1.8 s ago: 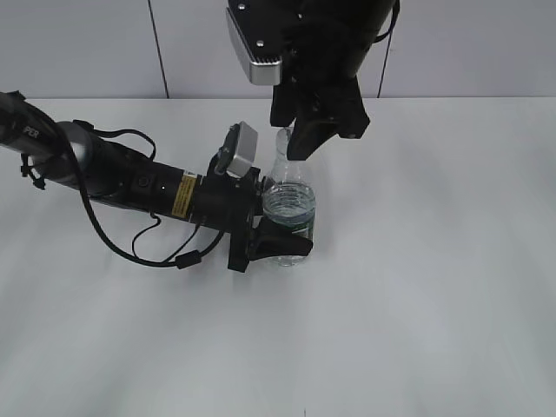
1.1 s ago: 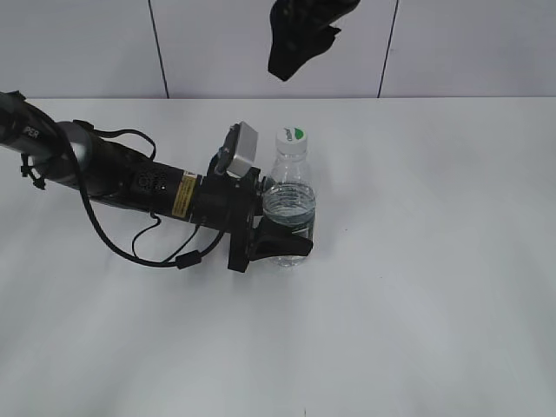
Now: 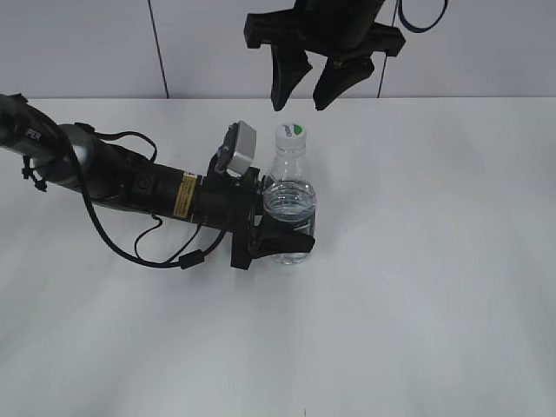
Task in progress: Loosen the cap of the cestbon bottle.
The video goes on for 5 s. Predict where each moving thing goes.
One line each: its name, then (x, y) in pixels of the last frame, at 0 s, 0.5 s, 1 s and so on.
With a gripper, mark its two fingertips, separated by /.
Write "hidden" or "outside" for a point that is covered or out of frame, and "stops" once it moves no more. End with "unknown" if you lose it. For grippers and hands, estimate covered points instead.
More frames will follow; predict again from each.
white and green bottle cap: (291, 136) (291, 136) (291, 136) (292, 136) (292, 136) (293, 136) (292, 136) (291, 135) (290, 125) (289, 114) (294, 97)
robot's right gripper: (279, 105)/(314, 104) (273, 117)/(309, 117) (271, 127)/(306, 127) (275, 136)/(310, 136) (278, 138)/(304, 138) (279, 140)/(302, 135) (284, 144)/(297, 130) (288, 146)/(290, 128) (293, 147)/(287, 127) (291, 129)/(285, 108) (289, 109)/(288, 88)

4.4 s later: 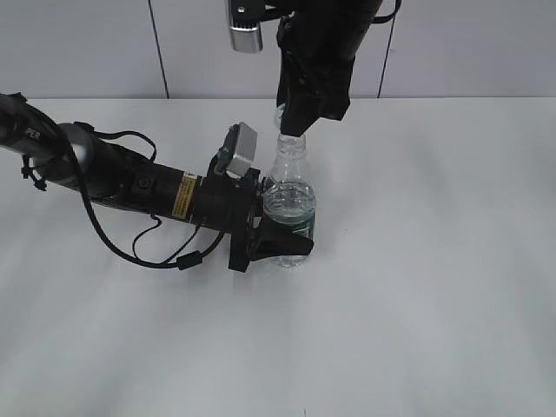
white and green bottle cap: (289, 116) (288, 102) (320, 76) (405, 114) (434, 175) (432, 201) (428, 209) (425, 212) stops
robot's left gripper: (312, 222)/(313, 245) (313, 224)/(312, 247) (313, 224)/(312, 247) (313, 224)/(312, 247) (313, 224)/(312, 247) (313, 224)/(312, 247) (313, 224)/(312, 247) (313, 224)/(312, 248) (313, 225)/(312, 248) (316, 218)/(315, 248) (319, 192)/(319, 222)
robot's right gripper: (291, 131)/(285, 111) (288, 116)/(284, 95) (319, 88)/(328, 71) (404, 106)/(423, 102) (422, 187)/(441, 187) (419, 203)/(438, 202) (417, 211)/(437, 211) (407, 189)/(440, 189) (414, 155)/(447, 155) (416, 155)/(450, 154) (419, 143)/(453, 141)

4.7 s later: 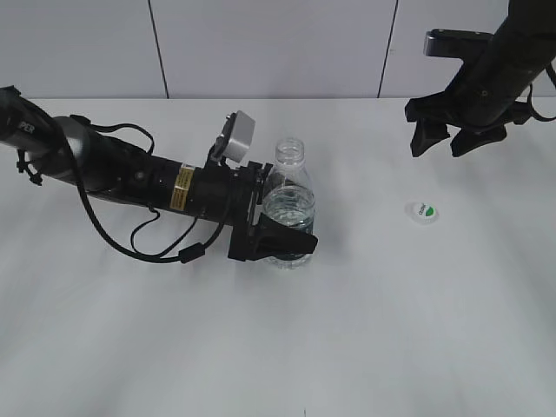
robot's left gripper: (317, 209)/(316, 241) (320, 174)/(322, 203) (321, 111)/(327, 134) (204, 56)/(226, 63) (162, 42)/(179, 44) (163, 47)/(179, 48) (164, 56)/(180, 58) (169, 56)/(184, 57) stops
robot's right gripper: (417, 155)/(451, 153) (423, 128)/(458, 126) (435, 93)/(472, 91) (452, 85)/(490, 83) (477, 66)/(517, 65) (529, 37)/outside outside outside stops

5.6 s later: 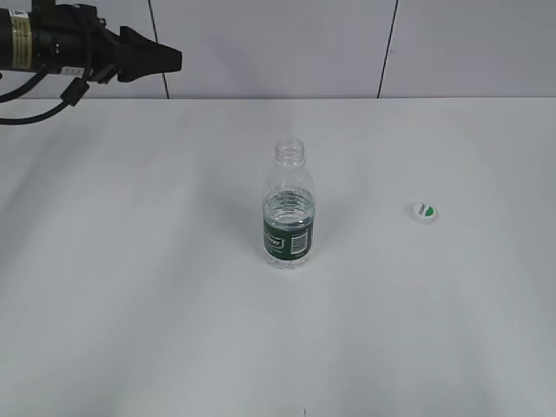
robot's left gripper: (167, 58)/(182, 61) (162, 56)/(179, 57) (126, 37)/(158, 37) (87, 29)/(123, 29) (70, 78)/(108, 79) outside outside outside stops

